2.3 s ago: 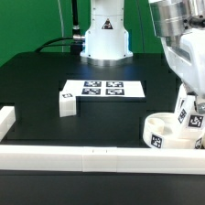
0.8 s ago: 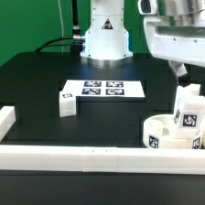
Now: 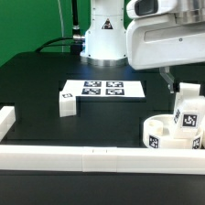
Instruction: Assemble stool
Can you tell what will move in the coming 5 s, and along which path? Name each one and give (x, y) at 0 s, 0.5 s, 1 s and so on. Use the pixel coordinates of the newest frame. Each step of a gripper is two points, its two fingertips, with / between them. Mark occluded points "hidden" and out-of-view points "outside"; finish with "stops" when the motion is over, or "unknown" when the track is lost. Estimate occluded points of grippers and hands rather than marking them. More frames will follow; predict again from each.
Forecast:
white stool leg: (189, 118) (189, 118) (189, 118) (189, 118) (189, 118) (188, 118) (187, 119) (188, 120) (187, 122) (182, 123) (176, 123)
white stool leg: (186, 103) (186, 103) (186, 103) (186, 103) (186, 103) (190, 103) (195, 103) (189, 102) (186, 104) (191, 108) (195, 111)
gripper: (181, 91)/outside (181, 95)/outside (183, 100)/outside (186, 106)/(197, 91) (183, 114)/(187, 97) (183, 114)/(185, 105) (177, 114)/(185, 106) (176, 114)/(191, 108) (173, 113)/(194, 110) (170, 113)/(193, 112) (165, 112)/(188, 114)

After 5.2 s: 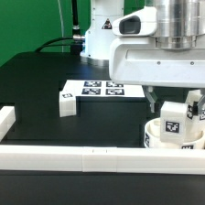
gripper: (163, 111)/(192, 113) (139, 82)/(183, 81) (112, 80)/(155, 78) (96, 79)/(136, 78) (62, 84)/(97, 82) (57, 84)/(91, 83) (28, 83)/(61, 81) (32, 85)/(65, 81) (36, 87)/(68, 82) (49, 91)/(81, 85) (51, 90)/(83, 86)

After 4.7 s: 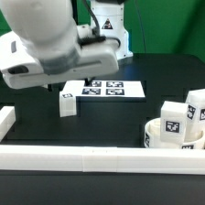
white stool leg: (68, 101) (68, 101) (68, 101) (68, 101) (68, 101) (68, 101) (68, 101) (68, 100) (69, 99) (72, 91) (76, 83)
gripper: (52, 89)/(84, 84) (52, 93)/(84, 89) (52, 93)/(84, 89) (50, 93)/(82, 94) (50, 97)/(82, 96) (50, 105)/(82, 104) (54, 107)/(79, 106) (59, 106)/(75, 106) (59, 104)/(75, 104) (61, 78)/(78, 78) (58, 86)/(75, 85)

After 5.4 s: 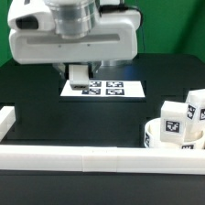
white stool leg: (79, 77) (77, 73) (82, 71) (100, 71) (114, 72) (123, 75) (134, 77) (146, 78) (150, 80) (156, 81) (159, 85)
gripper: (69, 76)/(87, 76) (65, 67)/(84, 66) (67, 56)/(87, 56) (70, 51)/(91, 52) (106, 57)/(127, 57) (106, 62)/(127, 62) (126, 61)/(148, 60) (137, 65)/(159, 63) (139, 66)/(161, 65) (148, 67)/(170, 65) (147, 73)/(168, 71)

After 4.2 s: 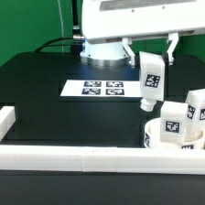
white stool leg: (152, 80) (158, 81) (160, 87) (161, 89) (162, 93) (162, 96) (164, 99) (164, 101) (163, 102) stops
gripper: (142, 67)/(164, 66) (148, 68)/(169, 66) (151, 75)/(171, 73) (152, 77)/(173, 75) (152, 81)/(172, 79) (154, 87)/(174, 86) (155, 88)/(175, 86) (155, 90)/(175, 88) (156, 90)/(176, 89) (148, 91)/(184, 88) (145, 90)/(184, 87)

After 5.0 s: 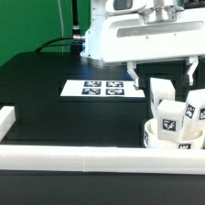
gripper: (145, 90)/(184, 87) (142, 75)/(181, 72) (144, 68)/(184, 64) (141, 72)/(180, 66) (144, 72)/(182, 65) (142, 74)/(176, 66) (143, 77)/(163, 67) (146, 79)/(152, 67) (157, 86)/(156, 74) (159, 90)/(159, 77) (160, 96)/(159, 82)

